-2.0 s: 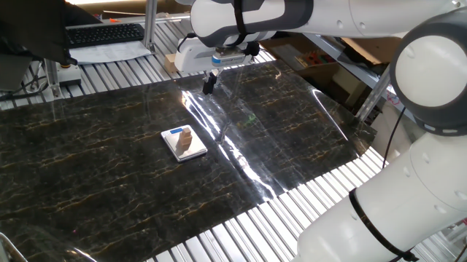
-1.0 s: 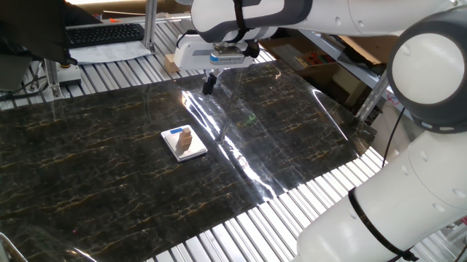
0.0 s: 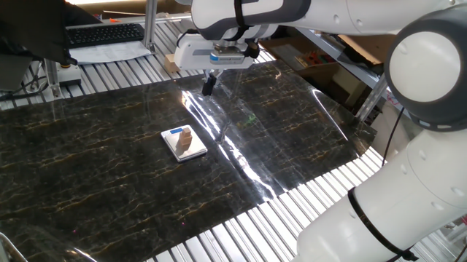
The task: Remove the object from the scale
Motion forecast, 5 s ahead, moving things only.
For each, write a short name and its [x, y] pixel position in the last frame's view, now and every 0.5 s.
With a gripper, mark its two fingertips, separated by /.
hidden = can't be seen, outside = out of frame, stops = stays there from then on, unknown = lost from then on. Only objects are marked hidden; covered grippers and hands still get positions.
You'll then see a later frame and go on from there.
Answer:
robot gripper: [204, 95]/[209, 95] [204, 95]/[208, 95] [204, 95]/[208, 95] [203, 96]/[208, 96] [203, 99]/[208, 98] [202, 102]/[206, 101] [200, 105]/[204, 104] [198, 109]/[203, 108] [197, 110]/[202, 110] stops

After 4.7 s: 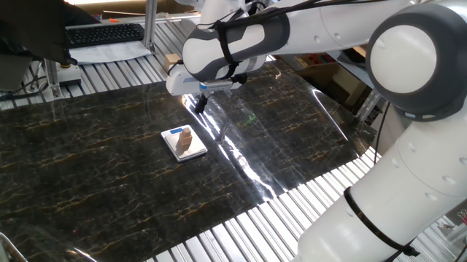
robot gripper: [196, 113]/[201, 112] [196, 113]/[201, 112] [195, 113]/[201, 112] [190, 115]/[200, 113] [185, 116]/[199, 114] [180, 118]/[198, 114] [175, 119]/[198, 115] [170, 121]/[197, 116] [167, 122]/[196, 116] [167, 123]/[196, 117] [168, 130]/[196, 123]

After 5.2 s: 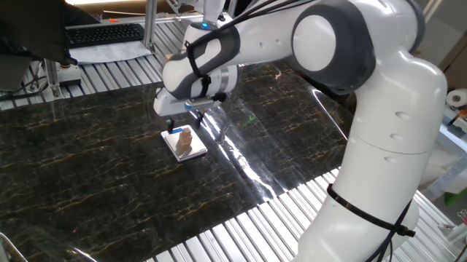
robot gripper: [169, 134]/[197, 127] [169, 139]/[197, 132] [168, 140]/[196, 134] [170, 140]/[197, 133] [171, 140]/[198, 134] [171, 141]/[198, 135] [171, 142]/[198, 135] [171, 143]/[198, 135] [171, 143]/[198, 135] [172, 142]/[198, 136] [175, 142]/[194, 136]

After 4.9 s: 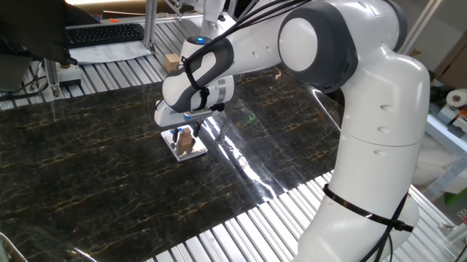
small wooden weight block: [185, 138] [185, 138] [185, 138] [186, 136] [188, 132] [190, 128] [194, 126] [200, 126] [208, 125] [211, 125] [212, 125]
robot gripper: [174, 142]/[195, 136] [178, 141]/[192, 136] [180, 140]/[191, 136] [180, 139]/[192, 135] [182, 135]/[193, 131] [183, 132]/[195, 127] [188, 130]/[199, 125] [194, 130]/[205, 124] [202, 129]/[213, 123] [205, 129]/[216, 123] [206, 129]/[216, 123]

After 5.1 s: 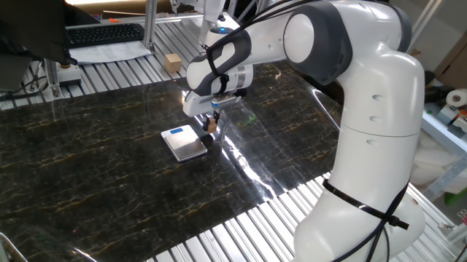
robot gripper: [206, 130]/[216, 123] [204, 131]/[215, 125] [204, 132]/[215, 125] [204, 132]/[215, 126] [204, 132]/[215, 126] [202, 133]/[216, 127] [199, 134]/[218, 127] stops

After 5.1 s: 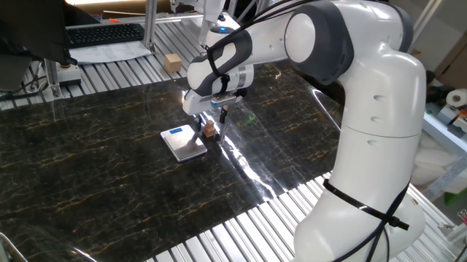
robot gripper: [198, 131]/[221, 122] [198, 123]/[223, 116] [197, 114]/[223, 108] [198, 106]/[225, 100] [200, 108]/[227, 102] [200, 109]/[227, 102] [205, 108]/[222, 103] [209, 107]/[218, 104] [211, 106]/[217, 105] [212, 105]/[216, 104] [214, 102]/[219, 101]

